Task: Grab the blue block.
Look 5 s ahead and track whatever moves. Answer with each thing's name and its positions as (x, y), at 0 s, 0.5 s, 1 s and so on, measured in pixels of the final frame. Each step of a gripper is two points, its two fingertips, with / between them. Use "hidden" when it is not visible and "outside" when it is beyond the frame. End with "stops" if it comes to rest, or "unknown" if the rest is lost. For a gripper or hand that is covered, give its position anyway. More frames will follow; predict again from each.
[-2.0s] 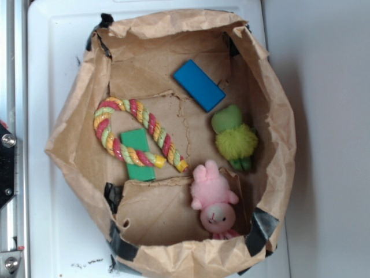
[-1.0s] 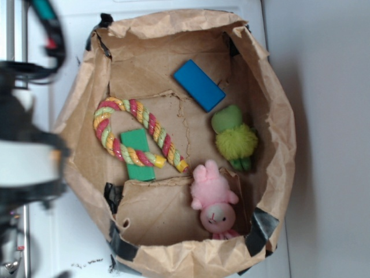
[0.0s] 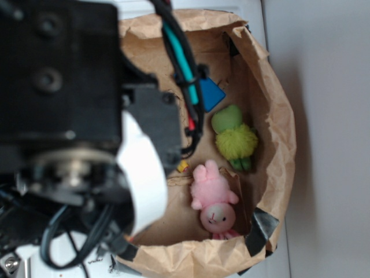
robot gripper: (133, 188)/(136, 119) (126, 185)/(129, 117) (138, 181)/(142, 117) (165, 178)/(171, 117) (194, 168)/(202, 110) (198, 145)/(206, 90) (188, 133)/(197, 78) (190, 134)/(200, 81) (193, 136)/(204, 83) (200, 132)/(213, 81) (211, 125)/(225, 75)

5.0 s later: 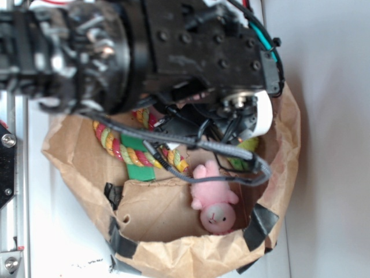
robot gripper: (211, 125)/(225, 75) (215, 120)/(231, 72) (220, 116)/(237, 69) (216, 118)/(235, 73) (213, 119)/(233, 75) (213, 119)/(233, 75) (213, 119)/(233, 75) (208, 113)/(232, 72) (201, 102)/(229, 64) (198, 98)/(228, 63) (194, 98)/(224, 64)

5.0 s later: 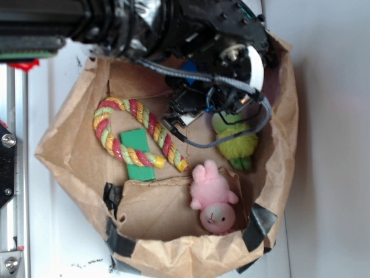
blue block: (199, 85) (199, 85) (199, 85) (199, 85) (199, 85) (199, 85) (199, 85) (199, 85) (198, 85) (195, 81) (179, 65)
robot gripper: (194, 98)/(224, 64) (188, 96)/(218, 62) (177, 92)/(208, 59) (175, 90)/(205, 58) (178, 90)/(208, 59) (181, 94)/(211, 63) (183, 97)/(213, 67) (185, 96)/(212, 70) (188, 92)/(207, 75) (185, 89)/(204, 71) (169, 76)/(188, 53)

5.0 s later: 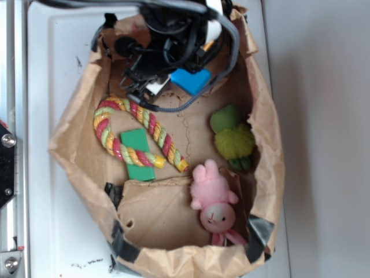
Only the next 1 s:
blue block: (179, 65) (155, 58) (137, 61)
robot gripper: (169, 76)/(188, 53) (149, 74)/(163, 42) (135, 79)/(140, 42)

